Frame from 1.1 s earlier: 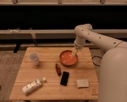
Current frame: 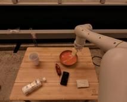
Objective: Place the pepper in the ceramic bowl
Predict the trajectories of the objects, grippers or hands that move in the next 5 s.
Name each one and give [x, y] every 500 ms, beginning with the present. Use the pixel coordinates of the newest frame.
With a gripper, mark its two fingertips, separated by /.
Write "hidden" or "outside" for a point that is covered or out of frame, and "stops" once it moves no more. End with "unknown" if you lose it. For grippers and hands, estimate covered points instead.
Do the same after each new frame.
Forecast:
dark red pepper: [58, 70] [58, 70] [58, 70] [58, 70] [58, 70] [58, 70] [58, 70] [58, 70] [56, 72] stops
robot's right gripper: [72, 57]/[78, 51] [72, 57]/[78, 51] [72, 57]/[78, 51] [67, 58]/[74, 52] [57, 68]/[64, 60] [51, 77]/[58, 69] [53, 75]/[60, 68] [53, 74]/[60, 68] [54, 73]/[57, 70] [55, 72]/[55, 71] [55, 67]/[56, 67]

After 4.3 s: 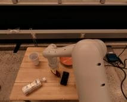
dark red pepper: [55, 72] [56, 72] [56, 72] [57, 72] [57, 72] [57, 72] [57, 73] [57, 73] [58, 72] [60, 65] [63, 59]
robot's right gripper: [55, 72]/[56, 72] [55, 69]/[55, 69] [55, 68]/[57, 66] [51, 75]/[60, 67] [51, 75]/[61, 68] [51, 75]/[61, 68] [50, 76]/[60, 69] [54, 75]/[58, 71] [56, 73]/[58, 72] [57, 66]/[59, 65] [59, 60]/[65, 56]

